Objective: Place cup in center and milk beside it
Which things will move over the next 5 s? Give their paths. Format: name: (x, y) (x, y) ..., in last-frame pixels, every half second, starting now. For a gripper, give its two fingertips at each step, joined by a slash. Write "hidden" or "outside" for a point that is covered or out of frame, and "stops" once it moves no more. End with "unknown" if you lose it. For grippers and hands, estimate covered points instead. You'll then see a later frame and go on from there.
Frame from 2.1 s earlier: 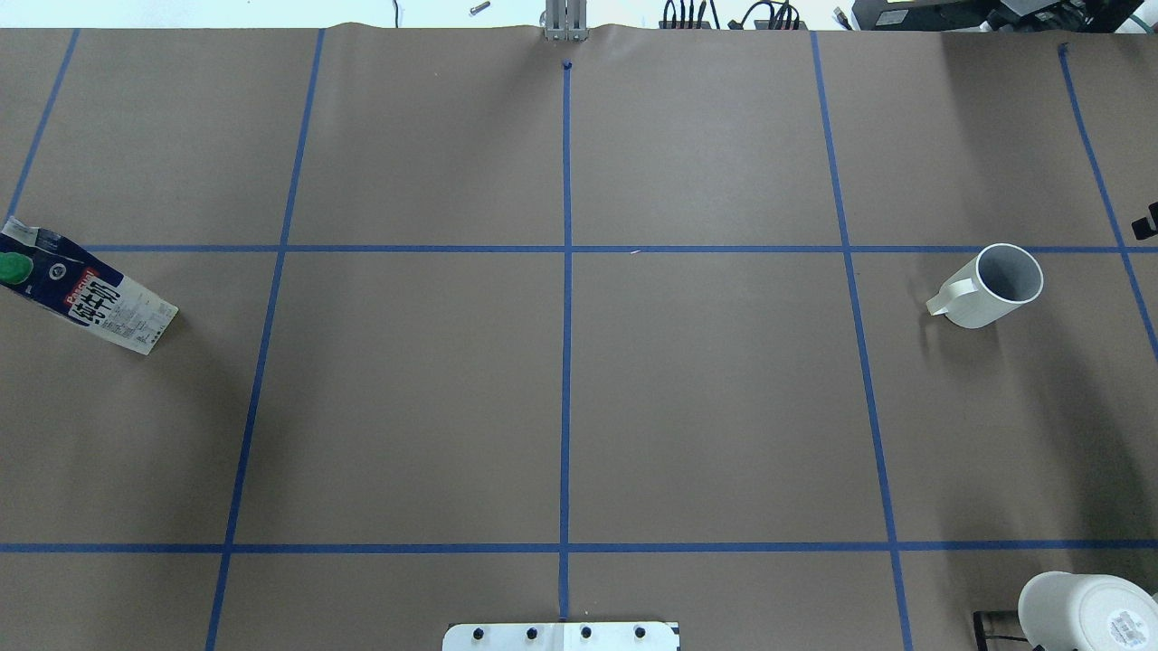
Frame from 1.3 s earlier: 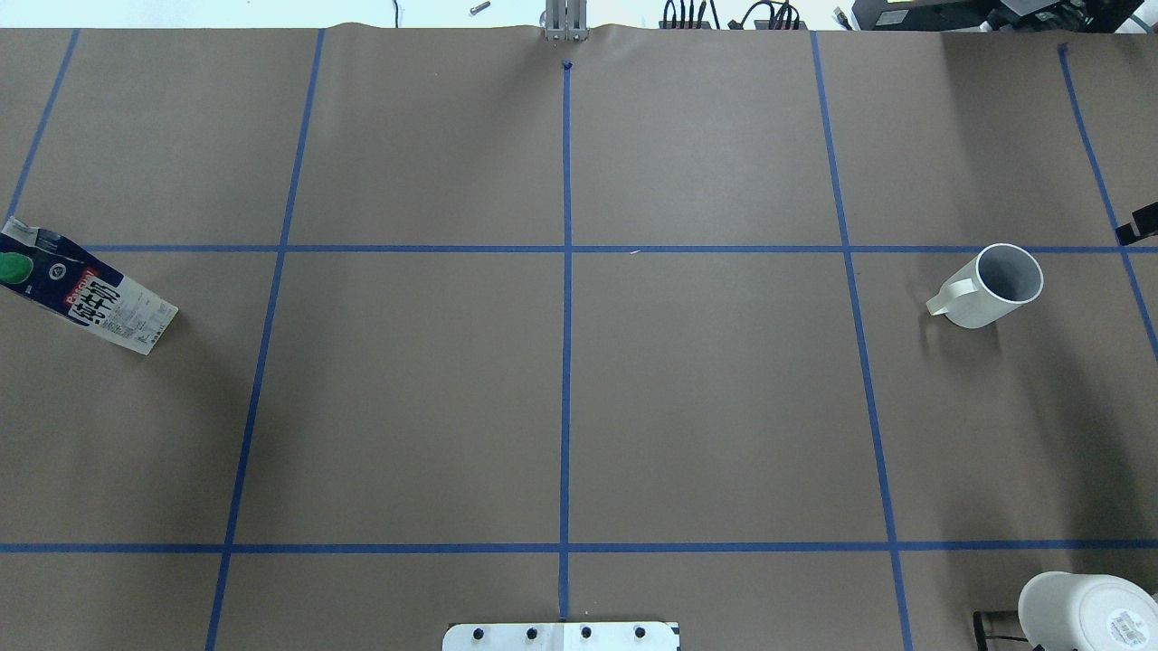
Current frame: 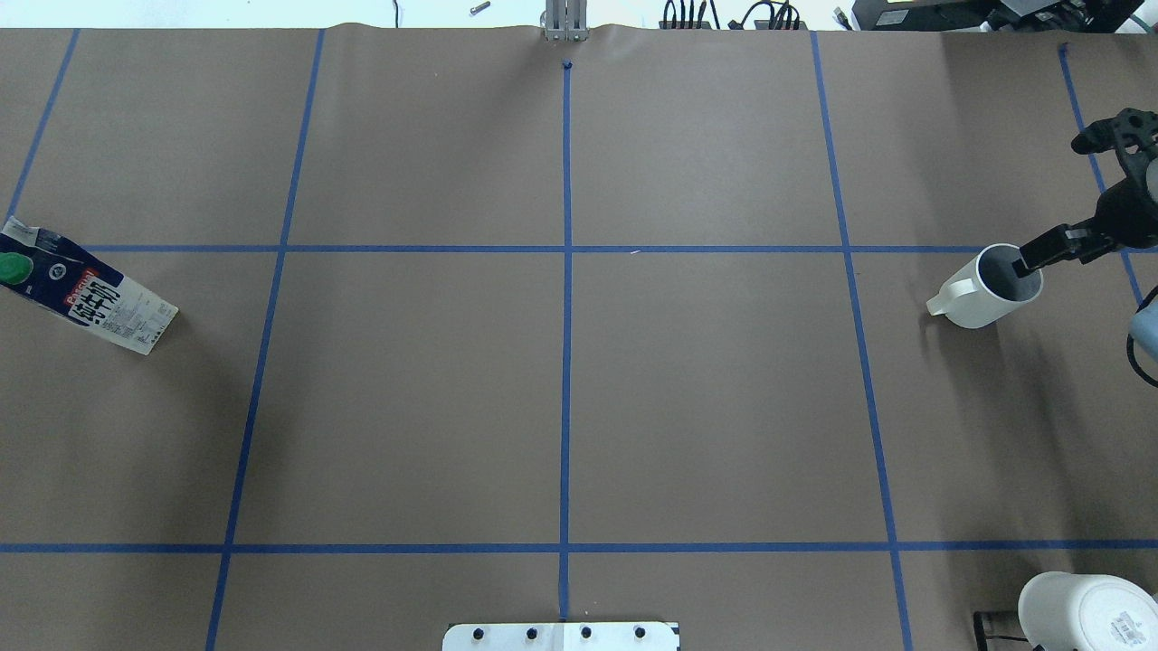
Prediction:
white mug with dark interior: (988, 286) (987, 286) (969, 274) (898, 239) (722, 251) (585, 291) (553, 311) (555, 300) stops
robot's right gripper: (1021, 269)/(1081, 256) (1002, 278)/(1056, 268) (1010, 267)/(1016, 266) (941, 228)/(944, 228) (758, 243)/(762, 243) (614, 289)/(617, 289) (589, 310)/(592, 310) (594, 295)/(597, 295) (584, 287)/(601, 288) (602, 217)/(670, 227) (746, 214)/(823, 219)

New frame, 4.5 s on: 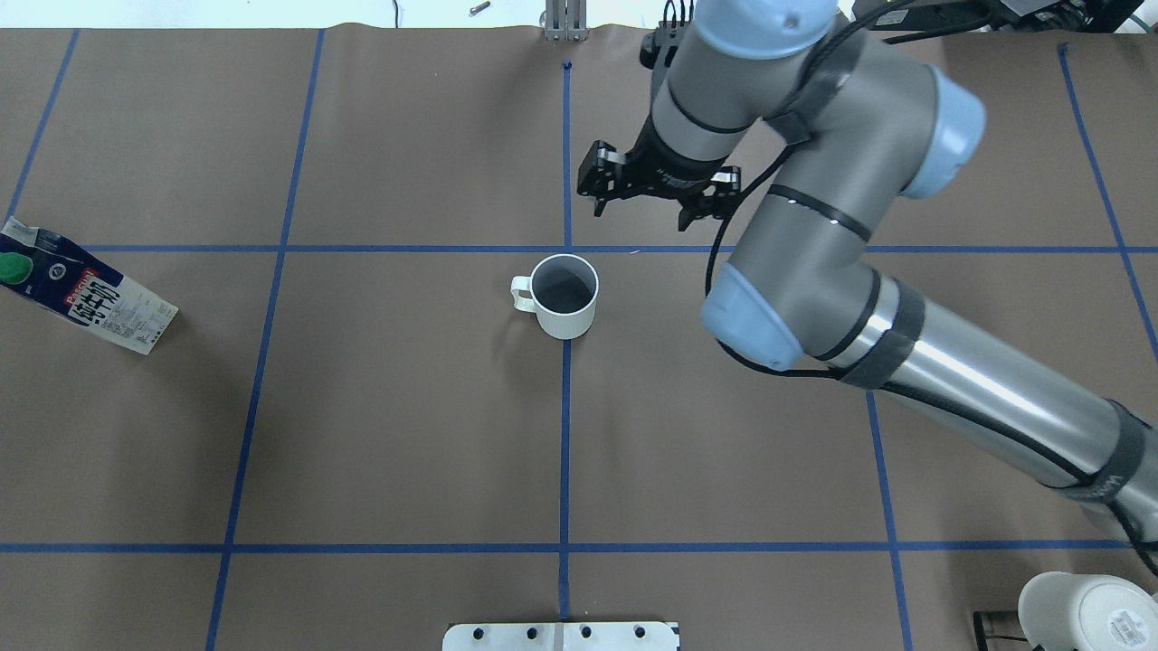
blue and white milk carton: (87, 289) (87, 289) (87, 289) (87, 289) (87, 289) (86, 289) (91, 284) (125, 268) (247, 234) (405, 242) (458, 237)
robot's left gripper: outside outside outside/(66, 245) (7, 231)/(73, 252) (10, 235)/(76, 255) (18, 239)/(81, 256) (31, 245)/(85, 258) (68, 227)/(116, 233) (193, 189)/(246, 182) (374, 203)/(427, 195) (424, 195)/(477, 188)
robot's right gripper: (611, 214)/(681, 225) (755, 216)/(831, 220) (835, 243)/(909, 236) (840, 247)/(914, 239) (840, 248)/(914, 241) (843, 249)/(917, 241) (855, 251)/(929, 244) (889, 241)/(966, 236) (1010, 238)/(1091, 227) (1132, 251)/outside outside

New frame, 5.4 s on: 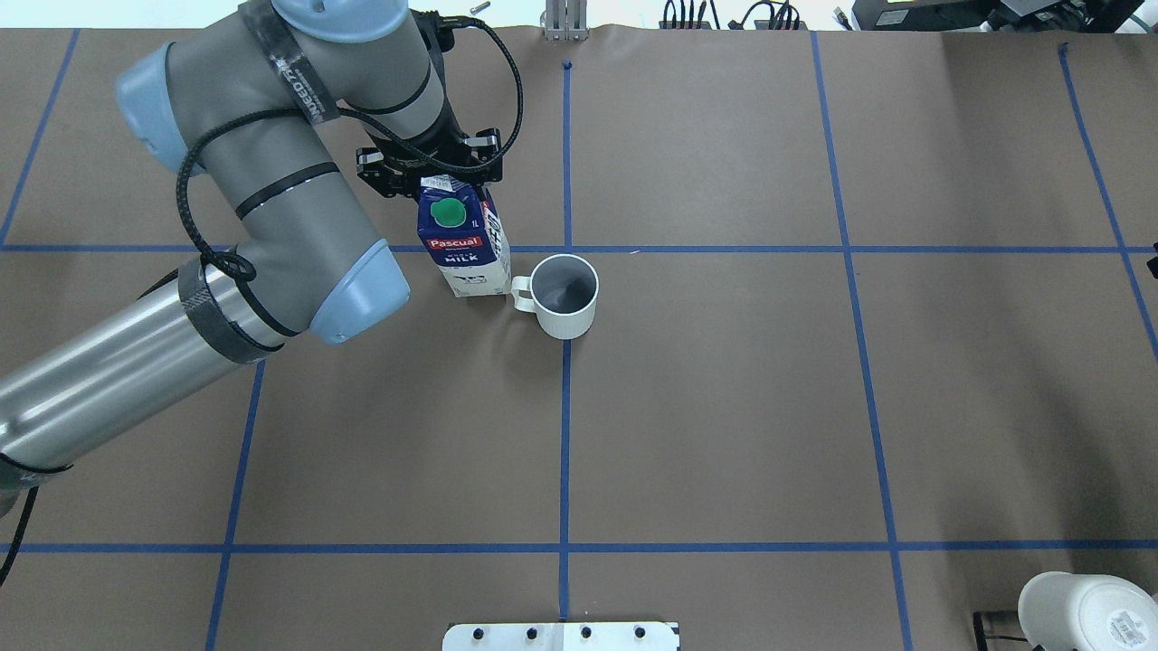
robot's left gripper: (430, 200)/(481, 192) (438, 212)/(489, 205) (425, 204)/(500, 195) (329, 152)/(408, 135) (125, 168)/(209, 165) outside/(1, 207) outside outside outside outside outside
robot's right gripper: outside (1154, 269)/outside (1151, 267)/outside (1150, 264)/outside (1139, 253)/outside (1129, 247)/outside (1125, 244)/outside (1117, 246)/outside (1106, 250)/outside (1106, 250)/outside (1117, 254)/outside

